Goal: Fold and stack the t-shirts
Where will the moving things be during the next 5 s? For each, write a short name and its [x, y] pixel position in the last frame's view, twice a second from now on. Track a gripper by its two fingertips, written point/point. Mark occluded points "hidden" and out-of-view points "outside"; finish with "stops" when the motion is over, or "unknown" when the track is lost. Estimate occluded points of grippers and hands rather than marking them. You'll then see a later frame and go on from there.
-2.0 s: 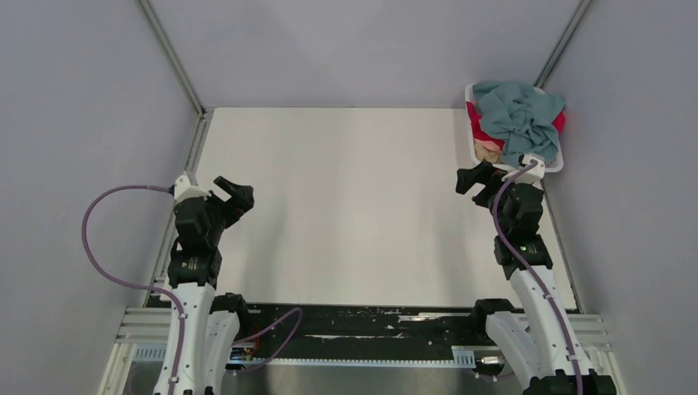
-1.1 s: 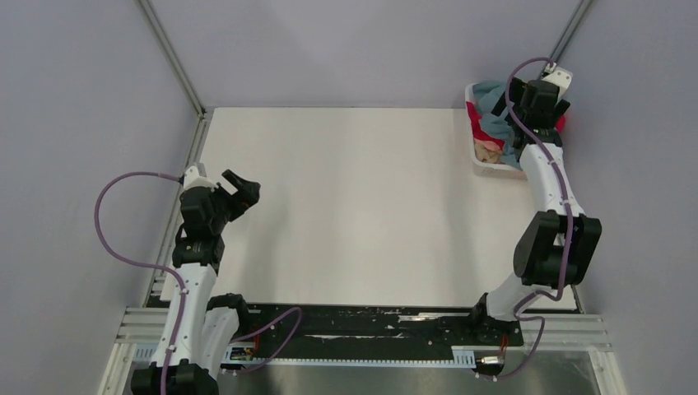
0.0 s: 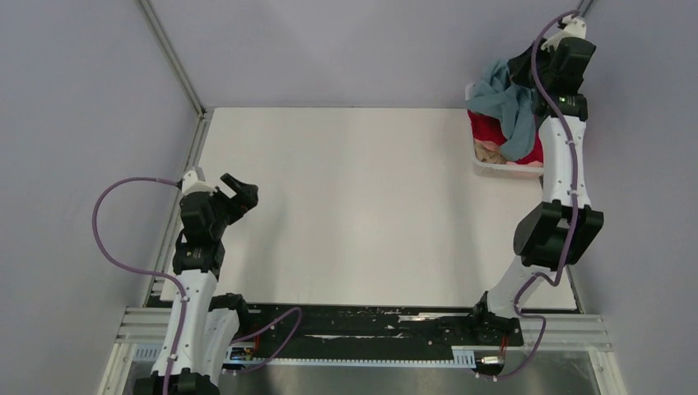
blue-grey t-shirt: [513, 106] [361, 122] [349, 222] [354, 224] [360, 224] [360, 224] [358, 224] [355, 213] [347, 179] [343, 183] [342, 222]
robot's left gripper: [232, 202]/[254, 186] [236, 201]/[259, 187] [240, 203]/[261, 188] [261, 223]/[280, 206] [279, 220]/[295, 207] [288, 217]/[288, 217] [283, 214]/[283, 214] [281, 214]/[281, 214] [258, 163]/[258, 163] [175, 146]/[175, 146] [176, 124]/[176, 124]
robot's right gripper: [511, 63]/[512, 63] [390, 50]/[390, 49] [406, 171]/[420, 171] [389, 193]/[420, 186] [329, 242]/[346, 215] [335, 227]/[355, 206] [361, 211]/[373, 203] [381, 203]/[381, 203] [425, 136]/[426, 136] [524, 106]/[526, 106] [511, 108]/[513, 109]

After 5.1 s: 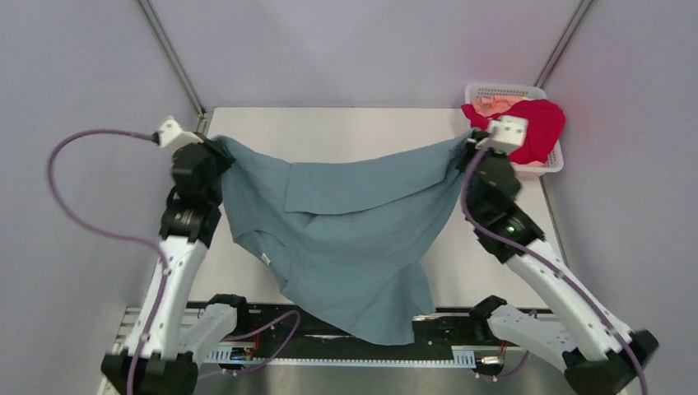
blue-grey t-shirt: [341, 232] [345, 234] [346, 235] [346, 235] [346, 235] [346, 235] [351, 227] [355, 227] [354, 226] stops
robot's left gripper: [218, 142]/[218, 142] [233, 185]/[256, 166] [278, 224]/[297, 207] [275, 231]/[294, 212] [273, 232]/[291, 213] [273, 229]/[292, 210] [270, 230]/[289, 210] [266, 224]/[287, 206] [267, 205]/[289, 187] [322, 226]/[346, 219] [306, 225]/[329, 213]
robot's right gripper: [476, 136]/[478, 136] [451, 177]/[484, 187] [329, 201]/[352, 183] [312, 208]/[331, 191] [323, 198]/[331, 193] [334, 188]/[335, 188] [396, 135]/[397, 135] [425, 101]/[431, 98] [402, 107]/[431, 95] [393, 199]/[421, 197] [391, 200]/[419, 200]

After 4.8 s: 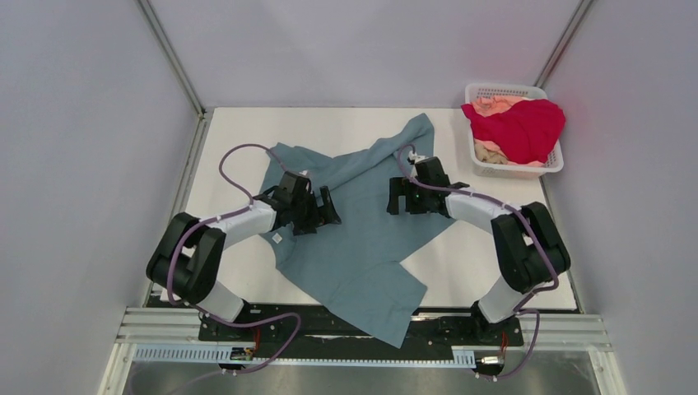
blue-grey t-shirt: [353, 225] [342, 215] [324, 201] [312, 191] [313, 191] [313, 191] [313, 191] [313, 191] [313, 191] [313, 191] [319, 192]
robot's left gripper: [314, 230]/[339, 221] [292, 220]/[314, 206] [272, 200]/[294, 185] [271, 178]/[293, 163] [287, 222]/[309, 207] [281, 219]/[304, 204] [279, 218]/[304, 204] [267, 258]/[293, 243] [260, 282]/[286, 264] [260, 291]/[287, 274] [264, 287]/[277, 280]
robot's right gripper: [388, 209]/[416, 208] [422, 173]/[451, 178] [422, 175]/[453, 177] [362, 200]/[390, 188] [372, 210]/[401, 199] [463, 226]/[496, 234] [405, 211]/[436, 213] [389, 222]/[406, 222] [397, 223]/[398, 223] [420, 211]/[421, 212] [447, 228]/[449, 228]

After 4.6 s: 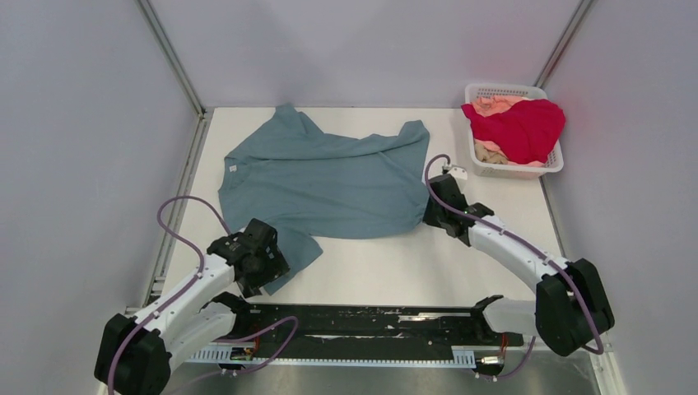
blue-grey t-shirt: [314, 191] [321, 192] [328, 192] [337, 185] [320, 167] [292, 209] [336, 221] [353, 209] [350, 196] stops
robot's left gripper: [260, 291]/[286, 275] [267, 285]/[276, 280] [272, 266]/[272, 266] [261, 206]/[261, 206] [158, 110]/[158, 110] [48, 102]/[48, 102] [213, 34]/[213, 34] [271, 99]/[271, 99] [275, 100]/[276, 100] [271, 88]/[294, 78] [267, 120]/[292, 107]
robot's right gripper: [429, 215]/[430, 215] [447, 230]/[448, 231] [445, 236]/[446, 237] [449, 195]/[450, 195] [491, 111]/[492, 111] [550, 117]/[551, 117] [499, 103]/[500, 104] [458, 144]/[459, 144] [447, 120]/[448, 120] [432, 92]/[460, 97] [396, 148]/[426, 149]

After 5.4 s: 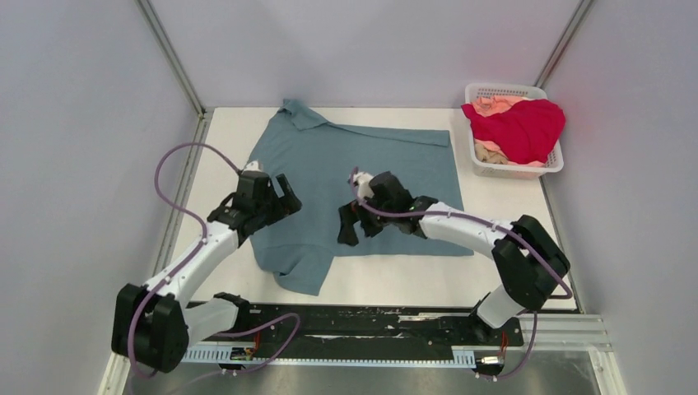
robot's left gripper: [274, 215]/[300, 202] [269, 243]/[291, 226] [267, 237]/[288, 219] [269, 236]/[291, 219] [275, 241]/[301, 228] [274, 292]/[303, 286] [274, 296]/[289, 291] [283, 289]/[283, 289] stops
robot's right gripper: [339, 240]/[360, 227] [302, 305]/[309, 288] [320, 310]/[325, 295] [328, 305]/[336, 280] [407, 217]/[434, 223] [433, 221]/[461, 234] [436, 225]/[464, 238] [446, 226]/[474, 243] [454, 243]/[472, 256] [459, 246]/[469, 254] [465, 247]/[466, 248]

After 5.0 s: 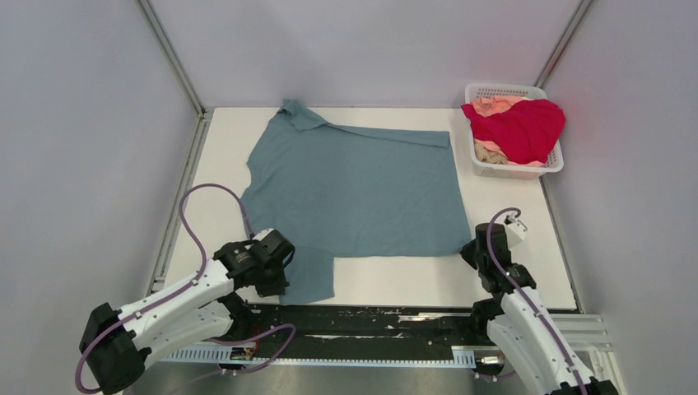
blue-grey t-shirt: [347, 197] [346, 205] [347, 200] [347, 187] [346, 182] [346, 179] stops
robot's left gripper: [283, 291]/[283, 291] [282, 299]/[282, 299] [295, 265]/[295, 265] [289, 213]/[289, 213] [284, 190]/[284, 190] [281, 178]/[281, 178] [286, 168]/[287, 167] [266, 141]/[289, 125] [301, 180]/[324, 167] [301, 139]/[323, 128] [288, 156]/[313, 148]
robot's right gripper: [465, 247]/[466, 248] [464, 249]/[464, 250] [456, 246]/[457, 247] [452, 206]/[453, 207] [452, 188]/[453, 188] [456, 186]/[457, 186] [457, 189]/[457, 190] [444, 168]/[468, 186] [410, 195]/[437, 206] [410, 195]/[437, 205] [410, 189]/[438, 198]

